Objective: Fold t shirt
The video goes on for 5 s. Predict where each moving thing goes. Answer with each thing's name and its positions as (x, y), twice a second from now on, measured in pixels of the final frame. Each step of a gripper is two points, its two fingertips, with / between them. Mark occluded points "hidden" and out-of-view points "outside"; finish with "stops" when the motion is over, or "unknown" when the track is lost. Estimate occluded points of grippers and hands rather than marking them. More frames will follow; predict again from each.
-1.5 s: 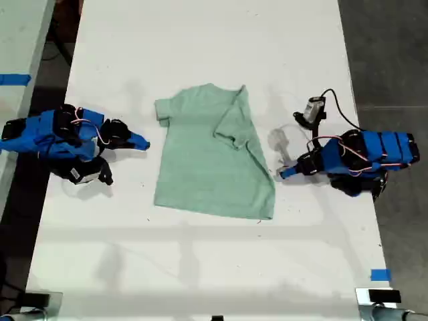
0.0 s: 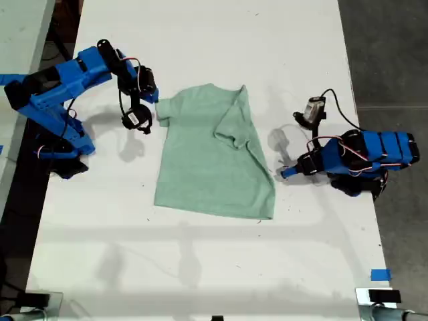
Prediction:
robot's left gripper: (158, 98)/(158, 98) (156, 110)/(170, 110) (157, 109)/(171, 109) (162, 111)/(164, 111) (157, 108)/(158, 108) (190, 93)/(191, 93) (205, 124)/(205, 124) (197, 125)/(211, 127) (162, 89)/(175, 82) (144, 146)/(148, 141) (147, 148)/(151, 145)

